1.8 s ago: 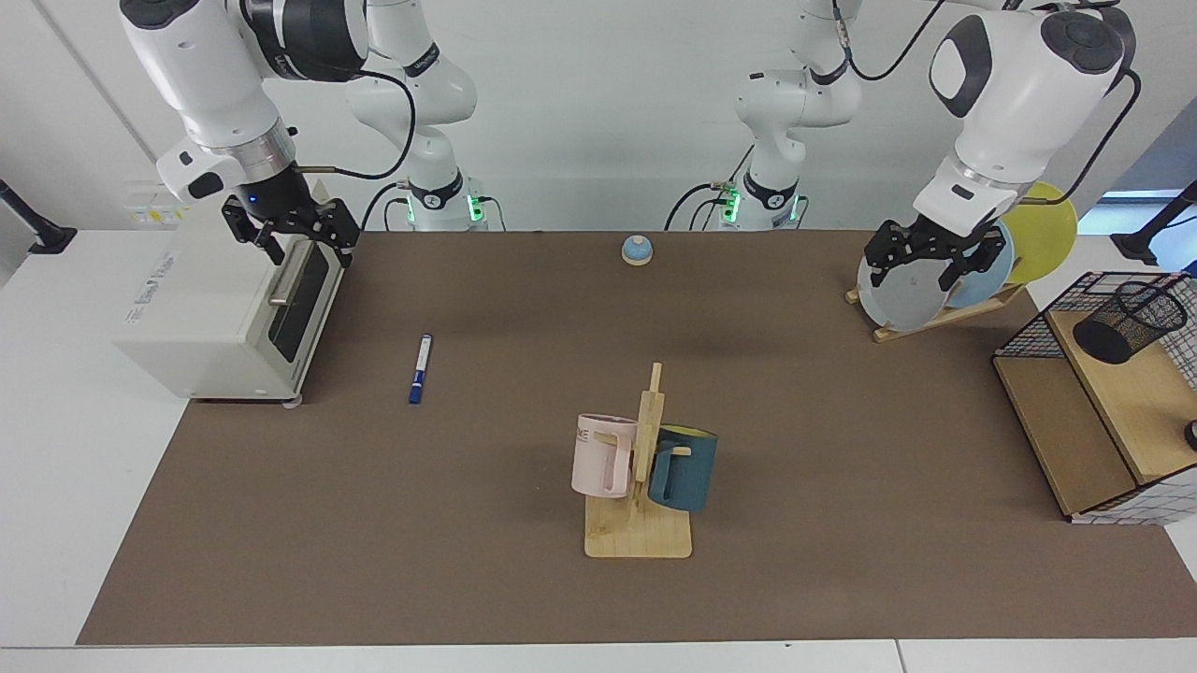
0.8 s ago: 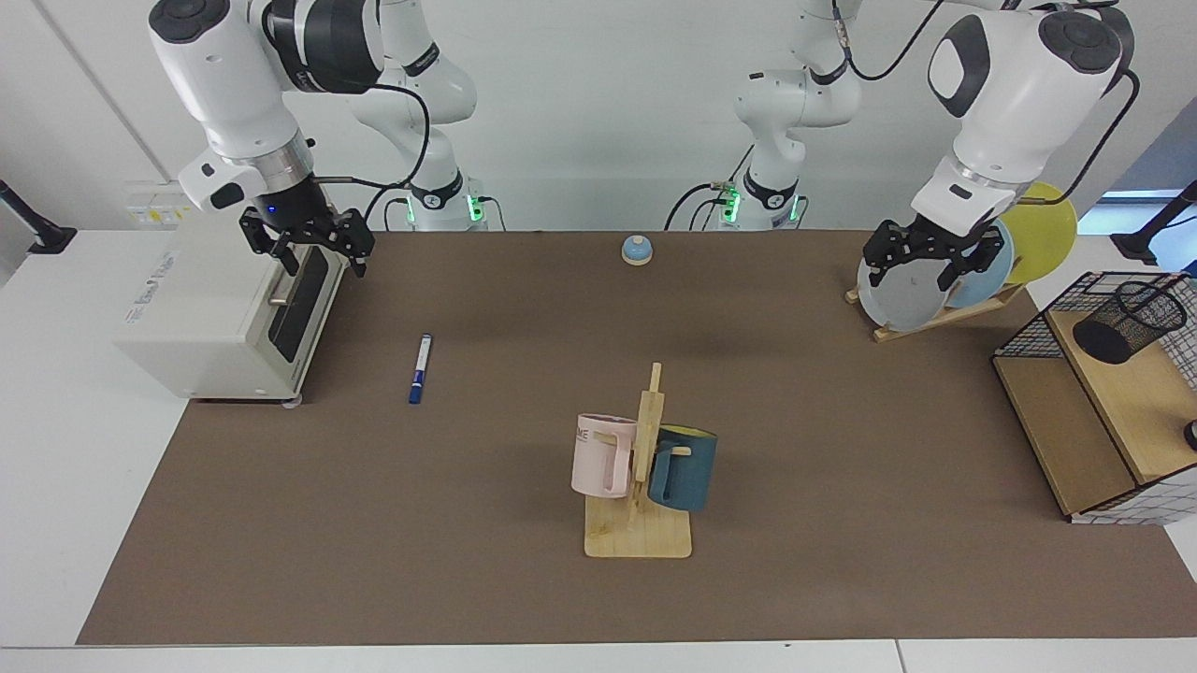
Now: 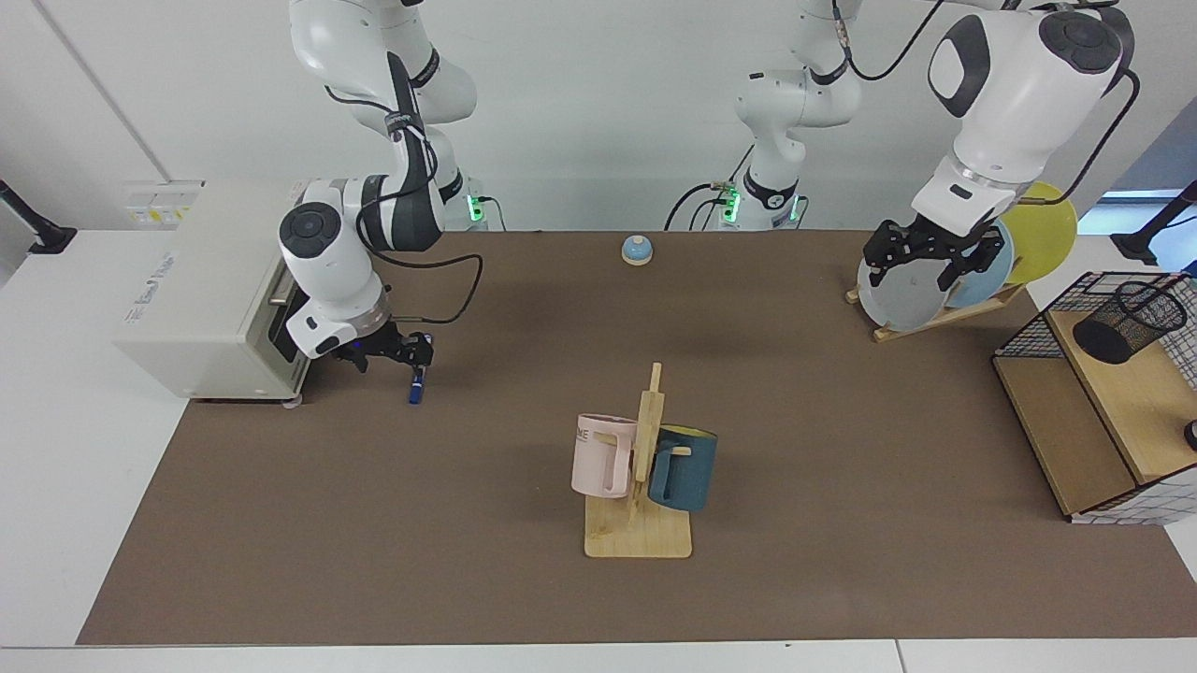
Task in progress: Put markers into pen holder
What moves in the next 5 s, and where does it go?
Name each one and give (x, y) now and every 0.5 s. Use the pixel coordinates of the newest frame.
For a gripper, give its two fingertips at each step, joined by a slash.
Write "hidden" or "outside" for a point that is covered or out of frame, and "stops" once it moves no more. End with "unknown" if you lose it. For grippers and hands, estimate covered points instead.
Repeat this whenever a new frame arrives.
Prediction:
blue and white marker: (421, 368) (421, 368) (421, 368) (420, 368) (445, 352) (509, 316) (586, 299) (657, 283) (692, 271) stops
robot's left gripper: (876, 284)/(940, 287) (876, 284)/(940, 287) (876, 284)/(941, 287) (876, 284)/(941, 287) (874, 283)/(938, 287) (846, 274)/(910, 293) (806, 259)/(854, 300) (756, 254)/(781, 301) (736, 255)/(745, 300) (720, 246)/(723, 285) (719, 248)/(721, 260)
robot's right gripper: (367, 369)/(419, 372) (381, 377)/(430, 381) (390, 380)/(436, 384) (411, 385)/(419, 385) (442, 373)/(450, 375) (493, 333)/(499, 338) (549, 312)/(553, 319) (646, 293)/(649, 301) (672, 284)/(675, 291) stops

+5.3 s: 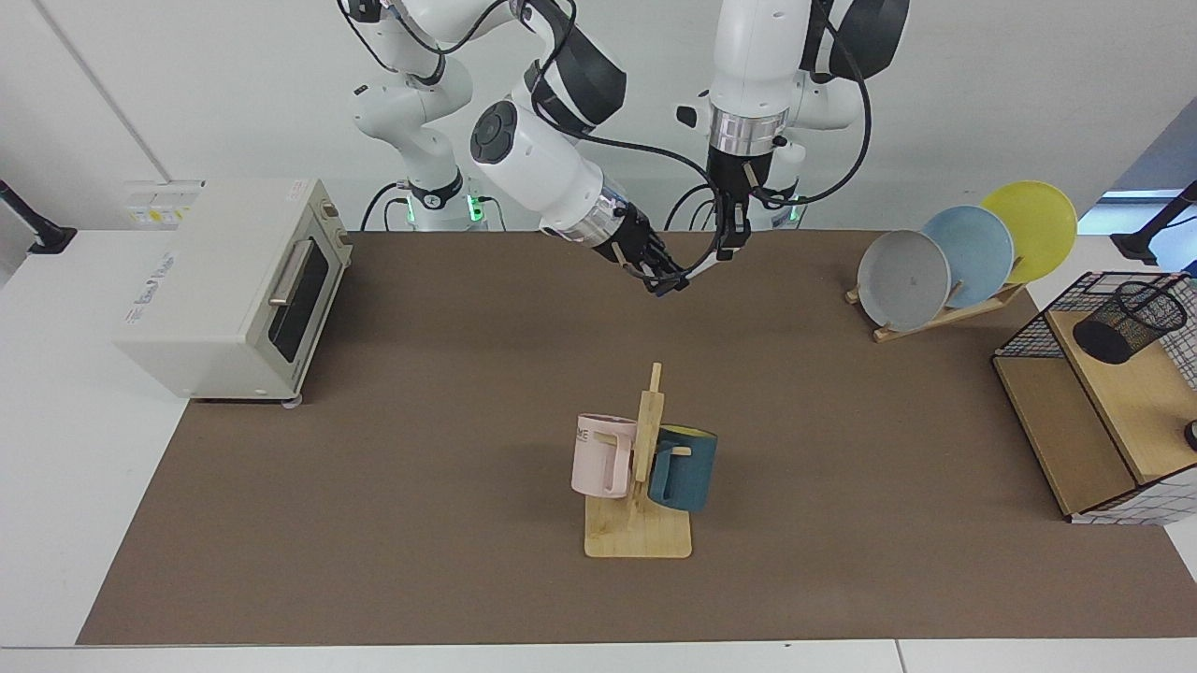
blue and white marker: (696, 269) (712, 265) (827, 289) (960, 286) (1022, 277) (1134, 275) (1186, 270) (1184, 285) (1159, 297) (1126, 304) (1121, 303)
robot's left gripper: (721, 250)/(722, 259) (735, 249)/(738, 257) (857, 267)/(864, 276) (979, 259)/(990, 266) (1093, 238)/(1105, 246) (1194, 234)/outside outside outside (1156, 256)/(1179, 280) (1057, 273)/(1106, 320) (945, 307)/(1002, 338)
robot's right gripper: (680, 278)/(683, 285) (644, 271)/(665, 308) (514, 286)/(556, 313) (351, 304)/(410, 311) (316, 271)/(381, 266) stops

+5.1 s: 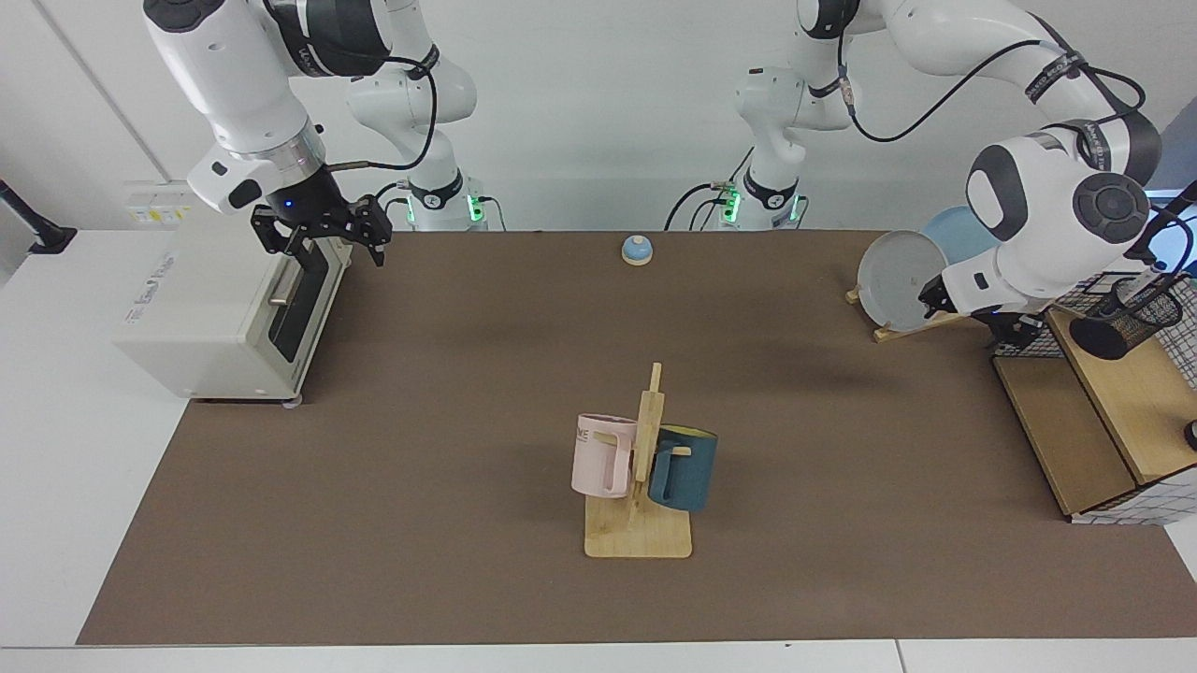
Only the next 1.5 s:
robot's left gripper: (933, 316)/(990, 344) (899, 336)/(958, 350) (879, 300)/(940, 308) (867, 263)/(931, 268)

